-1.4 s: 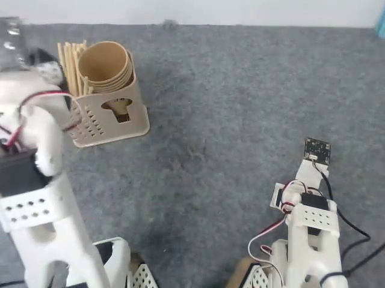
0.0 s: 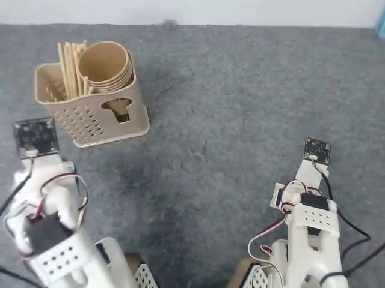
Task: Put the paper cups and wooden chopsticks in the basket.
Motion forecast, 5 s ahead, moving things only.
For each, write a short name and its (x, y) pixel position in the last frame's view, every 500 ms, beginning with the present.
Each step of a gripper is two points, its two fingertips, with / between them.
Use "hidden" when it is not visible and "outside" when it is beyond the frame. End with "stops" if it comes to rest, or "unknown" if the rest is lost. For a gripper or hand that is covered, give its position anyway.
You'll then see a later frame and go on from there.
wooden chopstick: (72, 239) (71, 238) (69, 237) (68, 236) (65, 236) (63, 235) (62, 235) (67, 237) stops
left gripper: (55, 185)/(72, 182) (60, 195)/(76, 194) (66, 205)/(80, 206) (69, 213)/(82, 215) (65, 211)/(77, 212) (62, 209)/(72, 208) (61, 209)/(70, 208) (65, 212)/(75, 213) (67, 215)/(76, 215) (69, 216)/(79, 218) (72, 216)/(82, 219)

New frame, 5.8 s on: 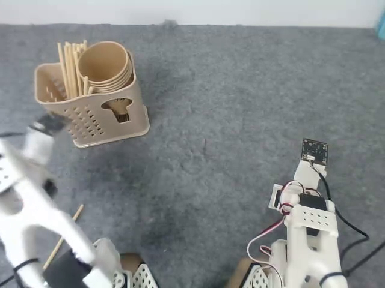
wooden chopstick: (62, 239) (62, 239) (62, 239) (62, 238) (62, 238) hidden hidden hidden hidden (42, 64) (49, 69)
left gripper: (43, 193)/(51, 196) (43, 198)/(54, 202) (56, 217)/(71, 224) (66, 226)/(77, 232) (68, 225)/(74, 229) (47, 199)/(53, 202) (32, 136)/(37, 138) (29, 100)/(36, 99) (30, 72)/(38, 69) (30, 45)/(39, 39) (49, 70)/(58, 65)

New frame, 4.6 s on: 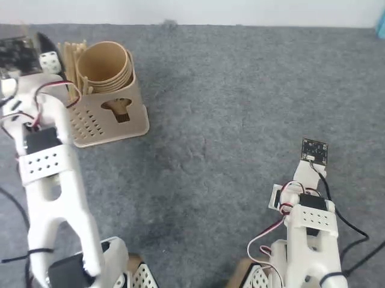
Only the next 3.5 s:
wooden chopstick: (42, 64) (51, 70) (59, 77) (67, 84) stops
left gripper: (30, 40)/(40, 33) (54, 78)/(63, 73) (78, 116)/(86, 113) (102, 155)/(109, 154) (115, 154)/(122, 153) (126, 165)/(133, 164) (128, 175)/(135, 175) (129, 183)/(136, 183)
right gripper: (299, 202)/(290, 200) (302, 197)/(289, 194) (304, 193)/(289, 188) (307, 188)/(288, 182) (303, 197)/(294, 194) stops

